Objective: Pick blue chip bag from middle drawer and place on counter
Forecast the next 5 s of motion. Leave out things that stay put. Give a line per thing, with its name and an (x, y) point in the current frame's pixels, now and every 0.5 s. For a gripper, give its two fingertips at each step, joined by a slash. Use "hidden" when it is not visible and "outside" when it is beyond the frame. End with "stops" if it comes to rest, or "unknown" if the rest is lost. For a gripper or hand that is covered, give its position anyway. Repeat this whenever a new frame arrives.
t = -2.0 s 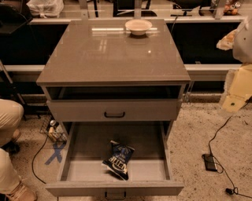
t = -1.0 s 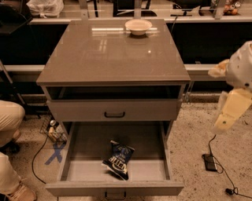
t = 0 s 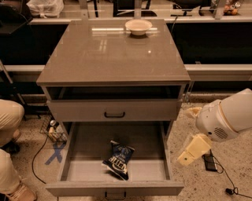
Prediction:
robot gripper with yellow fingers: (178, 164)/(183, 112) (175, 166)/(184, 115) (167, 173)/(183, 122) (154, 172)/(174, 130) (142, 171)/(164, 138) (133, 170)/(156, 145) (130, 172)/(153, 148) (122, 173)/(145, 151) (116, 172)/(139, 151) (111, 171)/(132, 152) (107, 170)/(128, 152)

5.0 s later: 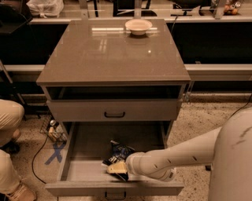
blue chip bag: (119, 160) (119, 160) (119, 160) (122, 158) (115, 155) (110, 151) (113, 147) (124, 147) (131, 138) (137, 130) (143, 121)
robot gripper with yellow fingers: (107, 170)/(128, 152) (107, 169)/(125, 153) (108, 167)/(123, 154) (114, 163)/(122, 157) (115, 157)/(119, 154) (111, 154)/(116, 150) (115, 152)/(120, 147) (125, 151)/(130, 147) (132, 144)/(137, 140) (139, 136)/(144, 132) (145, 128)/(151, 124)

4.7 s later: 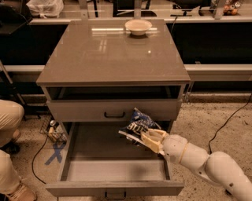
blue chip bag: (140, 127) (145, 118) (150, 110) (153, 99) (151, 82) (153, 61) (148, 48) (141, 41) (137, 41) (133, 41) (129, 42)
robot gripper with yellow fingers: (141, 134)/(147, 130) (146, 124)/(152, 120) (152, 115)/(158, 111) (157, 101)/(163, 97) (156, 79)/(162, 75) (158, 60)/(165, 56) (152, 49)/(158, 44) (142, 42)/(149, 37) (137, 40)/(143, 36) (132, 39)/(138, 35) (128, 38)/(133, 34)

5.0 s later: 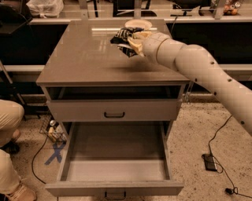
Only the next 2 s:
blue chip bag: (129, 42) (126, 47) (124, 53) stops
robot gripper with yellow fingers: (128, 38)/(133, 34) (118, 47)/(135, 31) (109, 56)/(136, 28) (114, 60)/(149, 22) (124, 54)/(164, 14)

